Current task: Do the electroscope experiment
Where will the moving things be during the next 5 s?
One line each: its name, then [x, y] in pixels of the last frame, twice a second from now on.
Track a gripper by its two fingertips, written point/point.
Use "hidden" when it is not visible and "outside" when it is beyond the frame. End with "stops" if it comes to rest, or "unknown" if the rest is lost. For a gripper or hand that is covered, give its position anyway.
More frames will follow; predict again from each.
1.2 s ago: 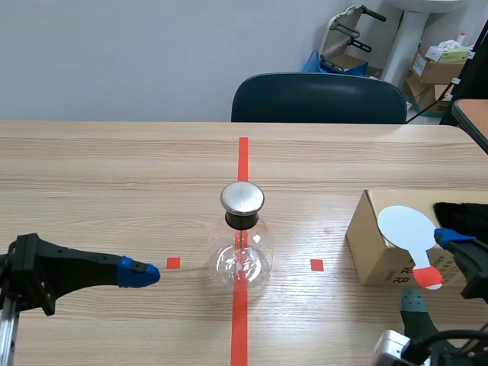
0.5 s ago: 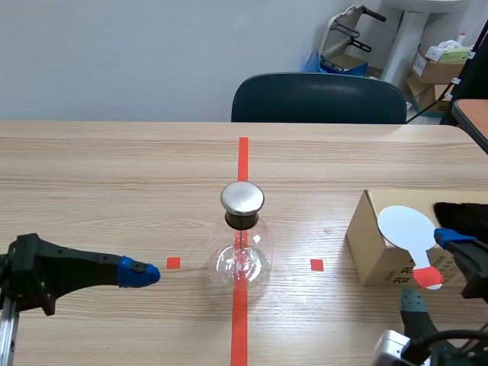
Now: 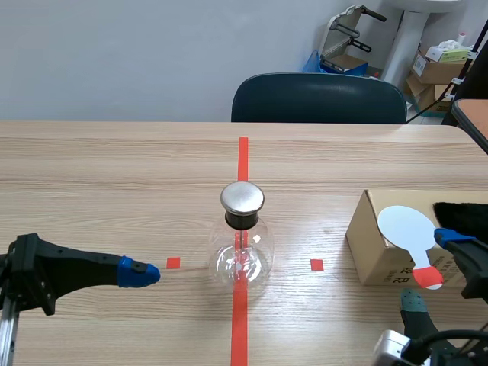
robot's left gripper: [155, 281]/[174, 364] [155, 281]/[174, 364] [155, 281]/[174, 364] [155, 281]/[174, 364] [145, 208]/[182, 255] [84, 141]/[133, 166] [18, 132]/[80, 150] outside/[68, 141] [44, 169]/[103, 185] [53, 174]/[110, 192] [53, 174]/[110, 192]
robot's right gripper: [406, 295]/[441, 242] [406, 295]/[441, 242] [406, 295]/[441, 242] [407, 295]/[441, 243] outside [389, 230]/[468, 147] [323, 185]/[396, 119] [287, 216]/[353, 153] [287, 215]/[354, 152] [280, 202]/[351, 143] [278, 198]/[350, 141]

